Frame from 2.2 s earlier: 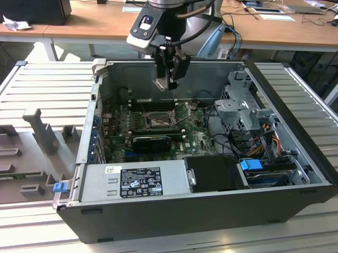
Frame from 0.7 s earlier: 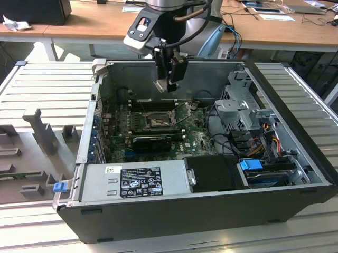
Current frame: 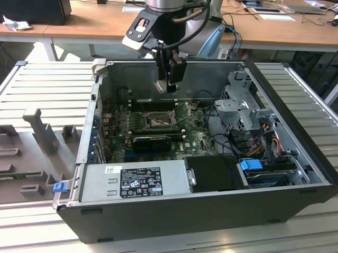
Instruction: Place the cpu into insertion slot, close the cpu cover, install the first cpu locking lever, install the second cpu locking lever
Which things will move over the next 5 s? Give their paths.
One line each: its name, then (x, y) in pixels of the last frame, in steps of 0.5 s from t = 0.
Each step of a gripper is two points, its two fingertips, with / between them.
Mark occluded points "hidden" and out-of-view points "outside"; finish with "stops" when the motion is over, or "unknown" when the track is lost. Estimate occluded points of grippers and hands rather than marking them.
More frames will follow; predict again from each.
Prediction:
silver CPU chip: (166, 86) (166, 87) (166, 88) (166, 89) (166, 90) (166, 91) stops
gripper: (171, 92)/(164, 82) (170, 93)/(164, 82) (170, 94)/(164, 83) (170, 95)/(164, 84) (170, 97)/(165, 86) (170, 98)/(165, 87) stops

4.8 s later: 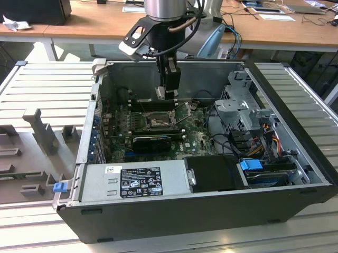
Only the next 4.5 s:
silver CPU chip: (166, 93) (166, 94) (166, 95) (166, 96) (166, 97) (166, 99) (165, 101) stops
gripper: (169, 99)/(165, 88) (169, 100)/(166, 89) (169, 101)/(166, 90) (168, 103)/(166, 92) (168, 104)/(165, 93) (168, 106)/(165, 95) (168, 108)/(165, 97) (167, 109)/(165, 98) stops

